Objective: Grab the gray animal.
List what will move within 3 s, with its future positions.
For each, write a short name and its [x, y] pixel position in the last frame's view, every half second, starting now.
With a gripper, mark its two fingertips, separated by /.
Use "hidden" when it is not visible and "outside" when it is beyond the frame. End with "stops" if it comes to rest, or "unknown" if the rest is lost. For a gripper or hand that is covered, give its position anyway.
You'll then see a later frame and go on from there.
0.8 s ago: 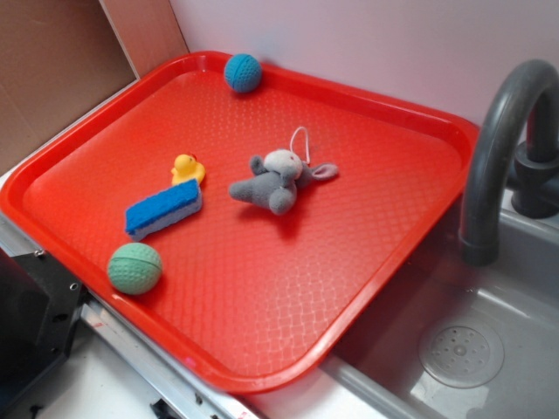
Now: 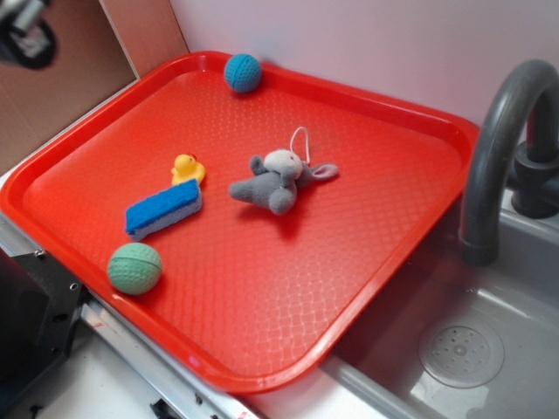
gray plush bunny: [279, 180] [279, 180] [279, 180] [279, 180] [273, 173] [250, 143] [203, 73]
robot's right gripper: outside/[25, 70] [102, 107]/[161, 117] [202, 146]/[265, 159] [239, 170]/[297, 185] [265, 176]/[315, 193] [247, 151]/[286, 166] [161, 60]/[195, 69]

